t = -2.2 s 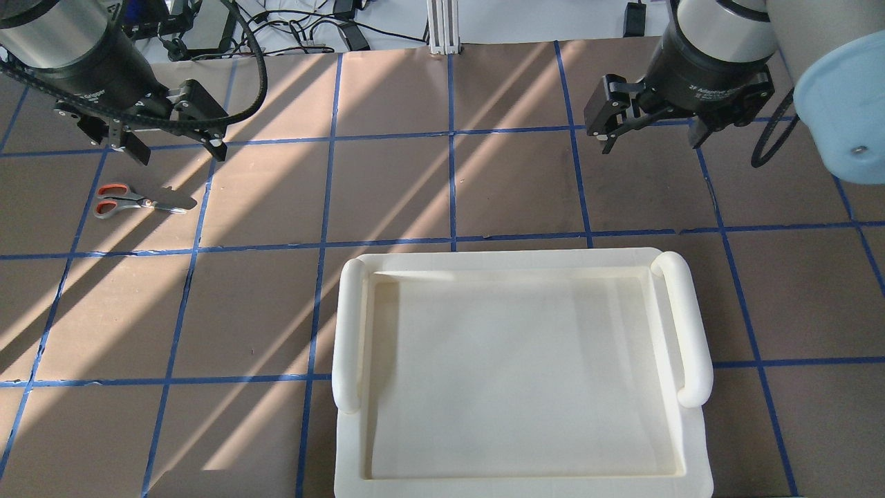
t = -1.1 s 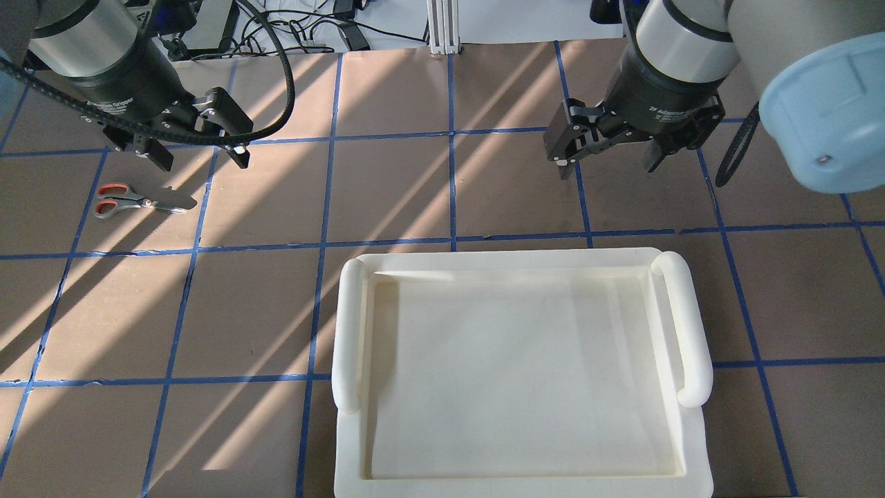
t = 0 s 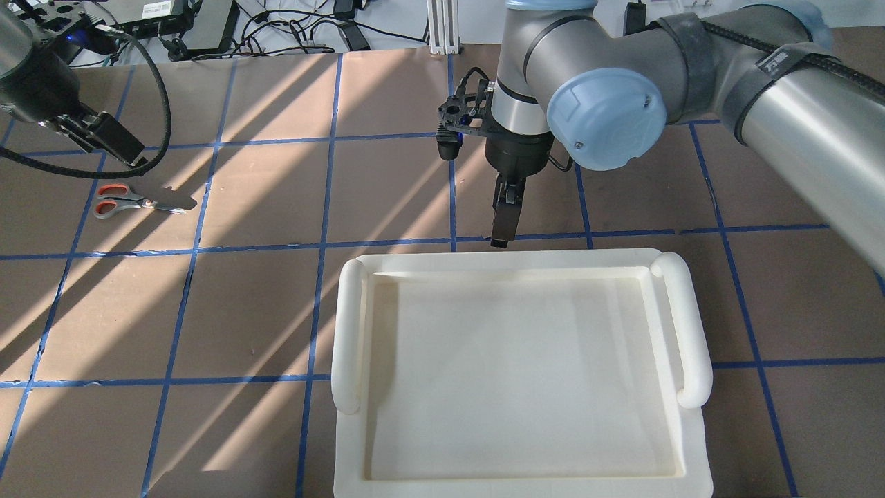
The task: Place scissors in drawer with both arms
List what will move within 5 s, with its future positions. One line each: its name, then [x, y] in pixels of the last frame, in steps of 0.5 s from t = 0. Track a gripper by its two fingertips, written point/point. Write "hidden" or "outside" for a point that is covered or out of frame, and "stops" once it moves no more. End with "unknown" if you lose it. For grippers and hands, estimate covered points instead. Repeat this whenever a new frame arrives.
wooden drawer with white handle: hidden hidden hidden hidden [494, 300] [491, 274] [492, 249] [492, 237] [491, 230] stops
robot's left gripper: [98, 147]/[147, 169] [80, 149]/[108, 184] [88, 148]/[90, 192] [105, 155]/[96, 199] [126, 164]/[112, 205] [139, 173]/[123, 211] [145, 181]/[130, 215] [146, 183]/[131, 216] [146, 185]/[133, 216] [143, 194]/[137, 207] [139, 183]/[134, 197]
robot's right gripper: [498, 244]/[505, 198] [493, 270]/[487, 226] [494, 275]/[485, 234] [494, 273]/[485, 240] [498, 251]/[491, 223] [495, 214]/[489, 187] [497, 193]/[491, 167] [494, 180]/[488, 156] [494, 173]/[486, 149] [493, 170]/[485, 145] [495, 156]/[485, 116]

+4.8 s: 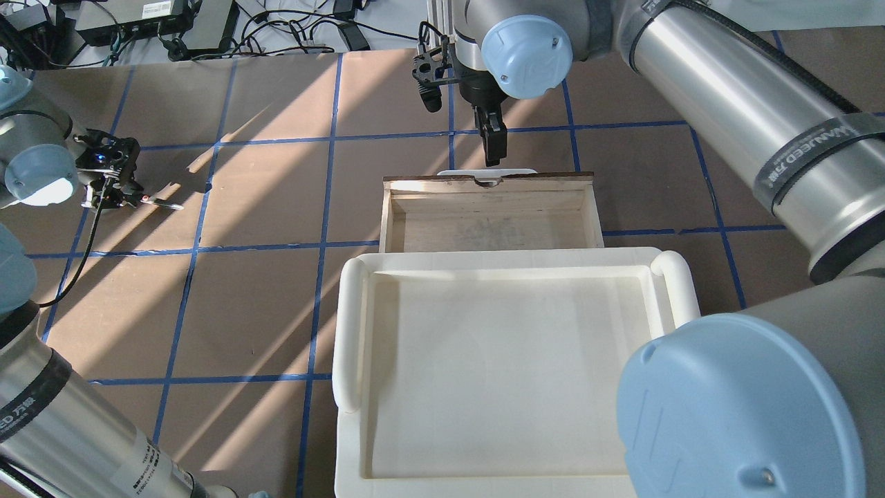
orange-handled scissors: [129, 196] [138, 175] [160, 159] [216, 149] [289, 154] [354, 173] [405, 199] [420, 215] [433, 231] [439, 240] [437, 240]
robot's left gripper: [140, 189]/[135, 203] [145, 169]/[139, 183] [173, 150]/[166, 165] [229, 138]/[223, 154] [299, 143]/[295, 159] [363, 163]/[359, 180] [414, 189]/[410, 207] [448, 212]/[443, 229] [452, 226]/[447, 243] [454, 233]/[448, 252] [456, 214]/[447, 250]
robot's right gripper: [493, 162]/[485, 131] [503, 150]/[498, 104] [571, 171]/[588, 116] [598, 213]/[655, 172] [599, 220]/[679, 203] [602, 216]/[687, 210] stops

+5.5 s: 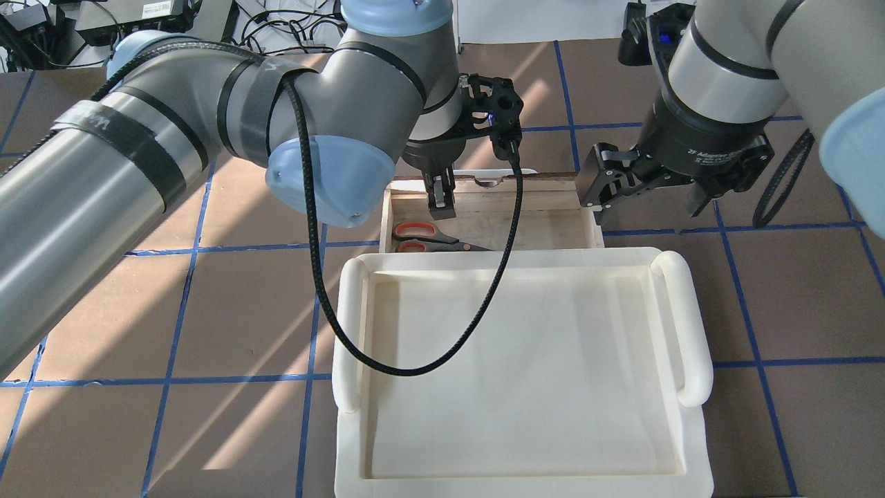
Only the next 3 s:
robot's left gripper: [444, 177]/[448, 212] [381, 139]/[419, 177] [283, 129]/[346, 145] [206, 138]/[272, 142] [188, 151]/[256, 154] [179, 164]/[250, 162] [177, 169]/[250, 164]
robot's right gripper: [601, 218]/[685, 211] [600, 218]/[685, 211] [601, 218]/[685, 211] [600, 217]/[684, 210] [605, 205]/[689, 199] [630, 177]/[715, 176] [631, 176]/[716, 176]

